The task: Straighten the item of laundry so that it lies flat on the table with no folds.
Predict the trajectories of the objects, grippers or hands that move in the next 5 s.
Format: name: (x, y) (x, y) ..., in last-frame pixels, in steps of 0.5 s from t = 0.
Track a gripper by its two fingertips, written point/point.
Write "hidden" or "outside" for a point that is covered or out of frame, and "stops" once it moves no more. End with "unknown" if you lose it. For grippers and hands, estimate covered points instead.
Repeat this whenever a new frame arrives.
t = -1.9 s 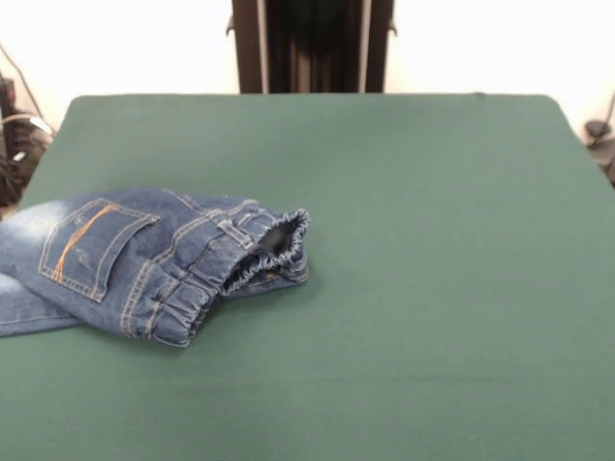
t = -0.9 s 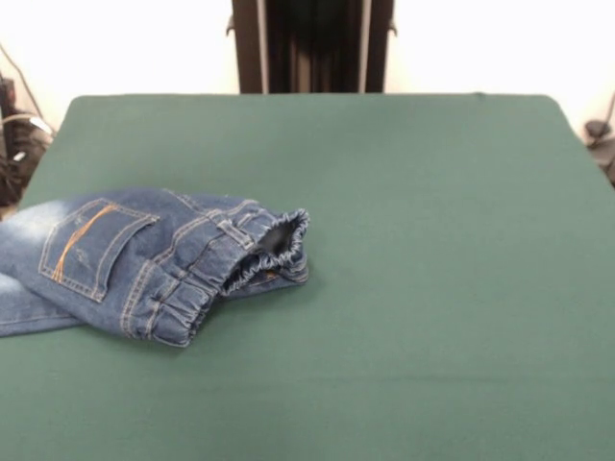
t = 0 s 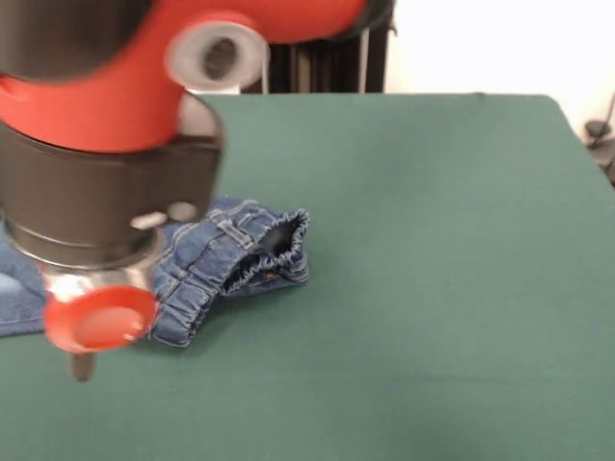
black two-finger gripper: (83, 379)/(86, 369) (146, 420)/(142, 411) (139, 397)/(140, 387) (111, 335)/(115, 326) (131, 314)/(136, 304) (242, 348)/(243, 338) (227, 351)/(229, 341) (168, 340)/(175, 329) (162, 364)/(166, 354) (195, 401)/(197, 392) (193, 401)/(195, 392)

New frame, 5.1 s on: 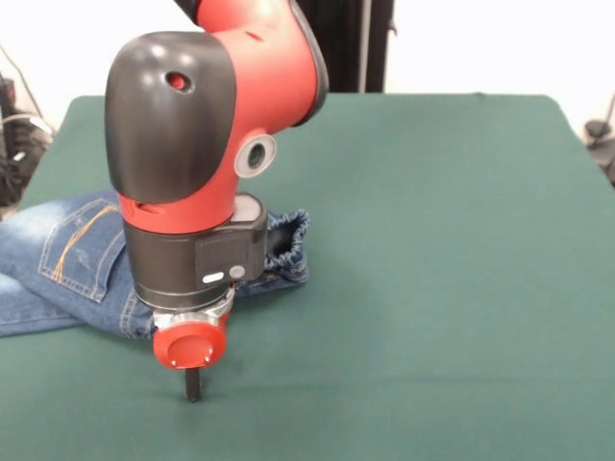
black two-finger gripper: (193, 401)/(194, 392) (196, 419)/(191, 376) (184, 410)/(181, 368) (152, 376)/(152, 337) (78, 320)/(86, 284) outside outside outside (25, 235)/(34, 207) (111, 290)/(112, 252) (155, 324)/(150, 286)

